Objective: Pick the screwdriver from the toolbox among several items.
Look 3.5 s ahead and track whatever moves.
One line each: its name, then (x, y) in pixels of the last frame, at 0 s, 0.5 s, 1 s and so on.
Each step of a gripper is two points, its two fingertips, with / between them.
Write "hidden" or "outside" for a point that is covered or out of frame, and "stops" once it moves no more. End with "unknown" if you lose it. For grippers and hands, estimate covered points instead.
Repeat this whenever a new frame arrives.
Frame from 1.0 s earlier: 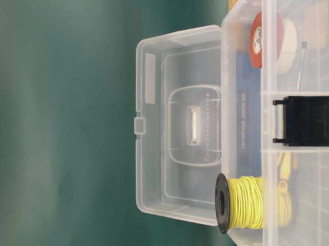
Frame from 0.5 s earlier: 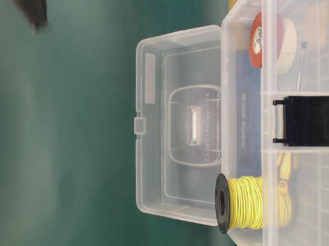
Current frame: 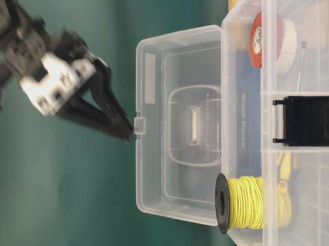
yellow-handled screwdriver: (290, 134) (290, 134) (289, 134) (237, 130) (200, 141) hidden hidden hidden
black robot gripper: (129, 142)/(134, 132) (234, 166)/(228, 145) (274, 151)/(270, 136) (242, 142)/(241, 131) (208, 158)/(208, 145) outside outside (167, 122)/(173, 116)

